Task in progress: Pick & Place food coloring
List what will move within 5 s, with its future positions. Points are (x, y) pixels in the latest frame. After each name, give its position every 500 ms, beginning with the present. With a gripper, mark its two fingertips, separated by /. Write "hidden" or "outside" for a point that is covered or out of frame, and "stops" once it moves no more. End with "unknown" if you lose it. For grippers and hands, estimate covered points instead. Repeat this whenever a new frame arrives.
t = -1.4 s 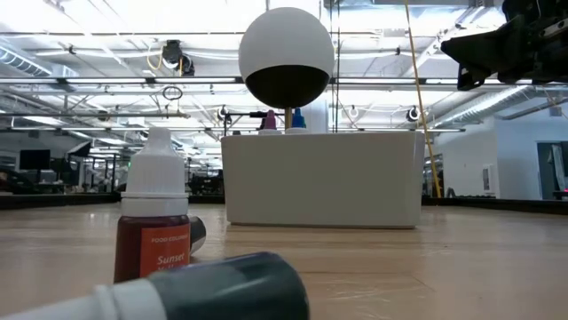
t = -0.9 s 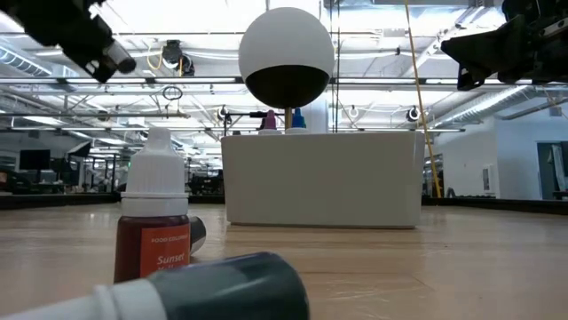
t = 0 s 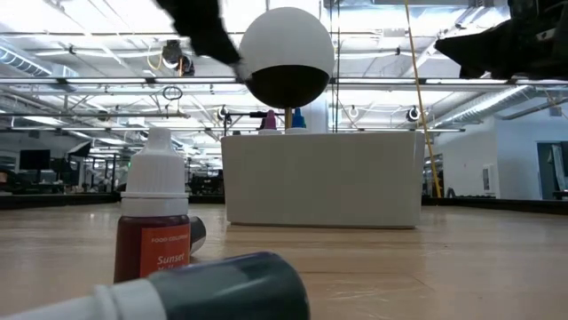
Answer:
white rectangular bin: (322, 180) (322, 180) (322, 180) (322, 180) (325, 180) (334, 180) stops
robot's left gripper: (239, 67)/(239, 64) (347, 103)/(346, 103) (372, 162)/(371, 163) (375, 171)/(374, 173) (374, 187)/(373, 189) (380, 162)/(378, 167) (263, 35)/(257, 29) (185, 73)/(184, 73) (153, 42)/(153, 41) (142, 63)/(141, 63) (153, 73)/(153, 73)
robot's right gripper: (440, 55)/(440, 55) (440, 54)/(440, 54) (440, 55)/(440, 55) (440, 55)/(440, 55) (440, 55)/(440, 55) (440, 56)/(440, 56) (440, 56)/(440, 56) (439, 61)/(439, 61) (437, 65)/(437, 65) (437, 66)/(437, 66) (410, 53)/(410, 53)

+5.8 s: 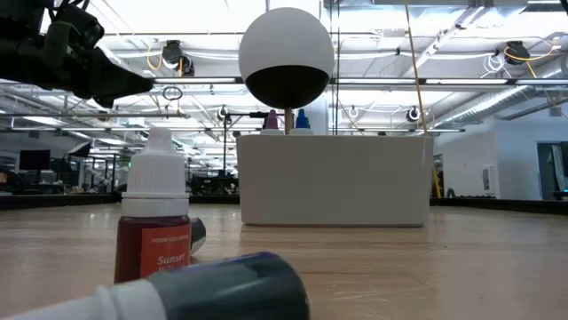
orange-label food coloring bottle: (154, 214) (154, 214) (154, 214) (154, 214) (154, 214) (154, 214) (171, 201) (253, 78) hidden (359, 91) (373, 127)
robot's left gripper: (155, 87)/(154, 86) (153, 92)/(152, 90) (153, 94)/(151, 92) (152, 93)/(151, 92) (152, 93)/(151, 92) (152, 93)/(151, 92) (152, 93)/(151, 92) (152, 93)/(151, 92) (152, 95)/(151, 93) (151, 101)/(150, 99) (152, 95)/(150, 95)
robot's right gripper: outside (113, 9)/(125, 41) (124, 89)/(137, 116) (131, 144)/(139, 158) (110, 215)/(124, 208) (100, 203)/(117, 201) (119, 216)/(122, 214) outside outside (349, 79)/(348, 80) (359, 121)/(357, 121)

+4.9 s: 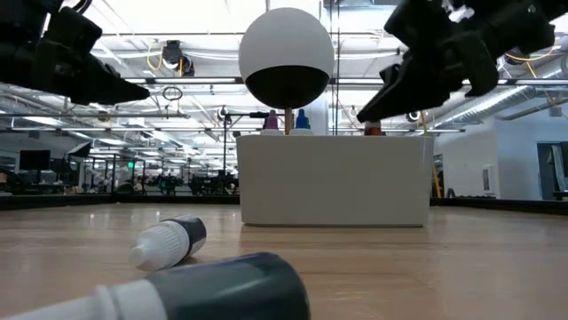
robot's right gripper: (361, 119)/(359, 119) (352, 150)/(350, 149) (340, 134)/(339, 135) (334, 133)/(332, 134) (322, 171)/(320, 170) (321, 170)/(319, 170) (325, 136)/(322, 138) (350, 134)/(346, 135) (402, 57)/(401, 58) (431, 65)/(431, 65) (444, 49)/(444, 49)

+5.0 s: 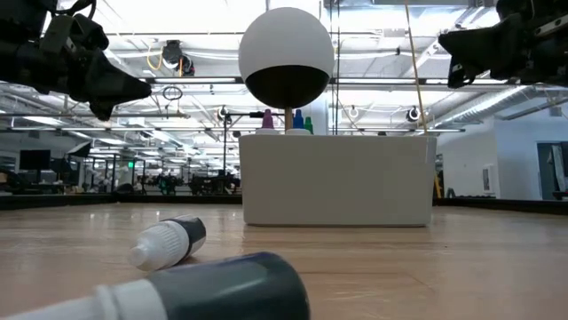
robot's left gripper: (154, 93)/(153, 91) (151, 108)/(151, 107) (161, 68)/(160, 67) (162, 92)/(158, 92) (197, 168)/(148, 183) (217, 207)/(144, 231) (198, 258)/(127, 275) (181, 270)/(144, 277) (285, 133)/(263, 138) outside outside
robot's right gripper: (444, 49)/(444, 49) (458, 27)/(458, 27) (458, 29)/(458, 29) (458, 30)/(458, 30) (458, 33)/(458, 33) (458, 34)/(458, 34) (456, 38)/(456, 38) (456, 39)/(456, 39) (454, 41)/(454, 41) (425, 32)/(425, 32) outside

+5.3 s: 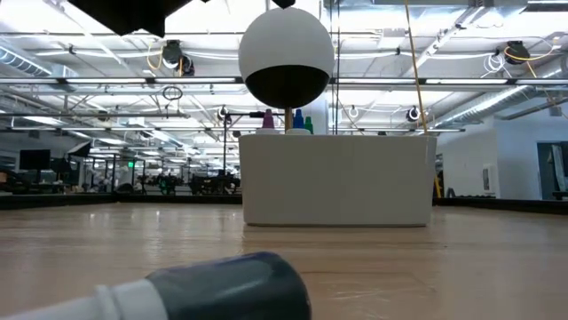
black-label food coloring bottle: hidden hidden hidden hidden hidden hidden hidden (363, 1) (368, 24) (335, 84) hidden
robot's left gripper: outside outside outside outside outside outside outside (272, 8)/outside (184, 26)/(182, 26) (172, 102)/(168, 102) (182, 120)/(179, 122)
robot's right gripper: outside outside outside outside outside outside outside outside/(364, 1) (363, 6)/(353, 10) (330, 85)/(325, 86) (349, 142)/(344, 142)

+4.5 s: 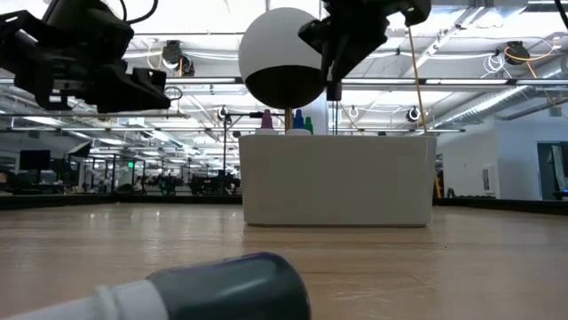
robot's left gripper: (172, 102)/(168, 102) (182, 120)/(179, 122) (182, 121)/(180, 122) (182, 120)/(180, 121) (184, 116)/(182, 116) (184, 115)/(182, 115) (182, 113)/(180, 113) (182, 113)/(180, 113) (184, 110)/(182, 109) (171, 68)/(167, 66) (133, 29)/(119, 25)
robot's right gripper: (330, 85)/(325, 86) (349, 142)/(344, 142) (358, 156)/(353, 156) (378, 120)/(372, 121) (390, 157)/(384, 157) (397, 173)/(389, 173) (397, 174)/(389, 173) (402, 170)/(391, 170) (437, 6)/(436, 7) (450, 49)/(450, 49) (442, 43)/(442, 43)

